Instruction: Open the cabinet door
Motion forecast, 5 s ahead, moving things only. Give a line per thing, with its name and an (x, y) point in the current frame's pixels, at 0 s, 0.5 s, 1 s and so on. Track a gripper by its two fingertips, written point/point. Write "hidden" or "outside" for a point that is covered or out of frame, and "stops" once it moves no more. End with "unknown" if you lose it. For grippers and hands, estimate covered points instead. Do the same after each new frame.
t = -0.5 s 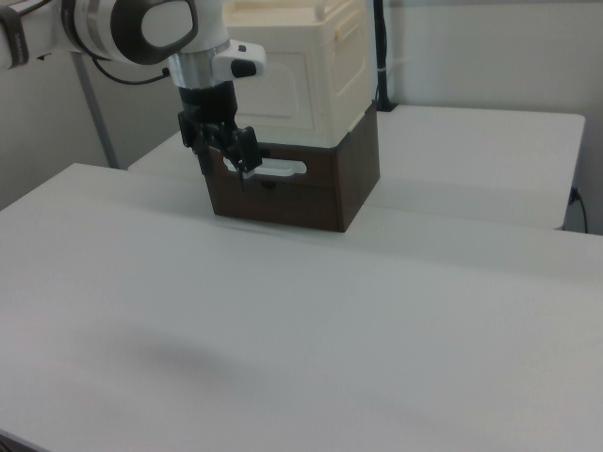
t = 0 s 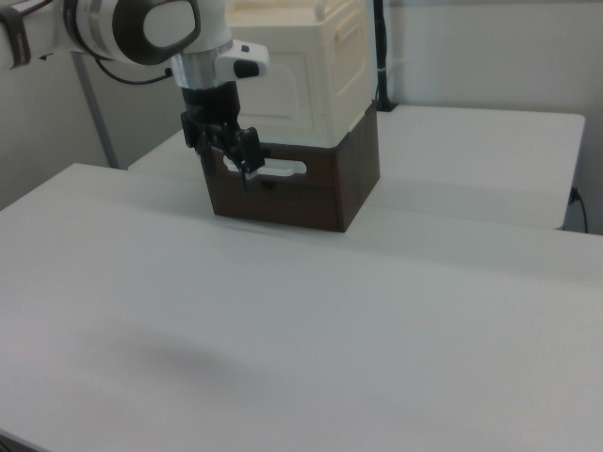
gripper: (249, 189)/(214, 174) (252, 188)/(215, 173) (259, 170)/(219, 160) (237, 117)/(198, 110) (220, 95)/(184, 88) (219, 87)/(187, 82) (217, 86)/(188, 81) (215, 86)/(191, 81) (206, 81)/(196, 79) (206, 82)/(197, 81) (207, 84)/(199, 83)

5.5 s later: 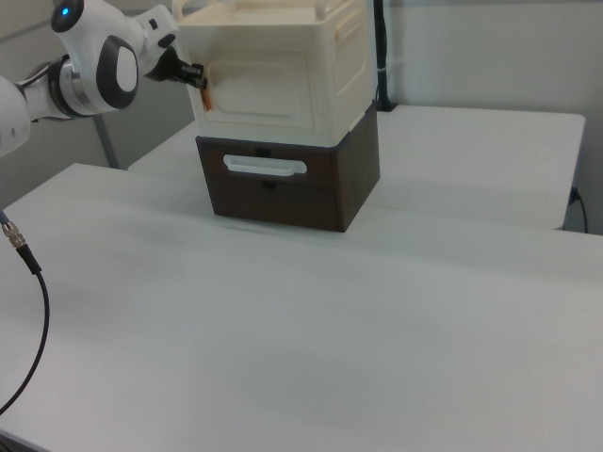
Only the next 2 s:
cream cabinet door with orange handle: (253, 90) (261, 98) (268, 105) (282, 112) (324, 114)
gripper: (205, 85)/(200, 84) (204, 87)/(199, 87) (196, 99)/(190, 99) (233, 152)/(215, 148) (238, 169)/(199, 161)

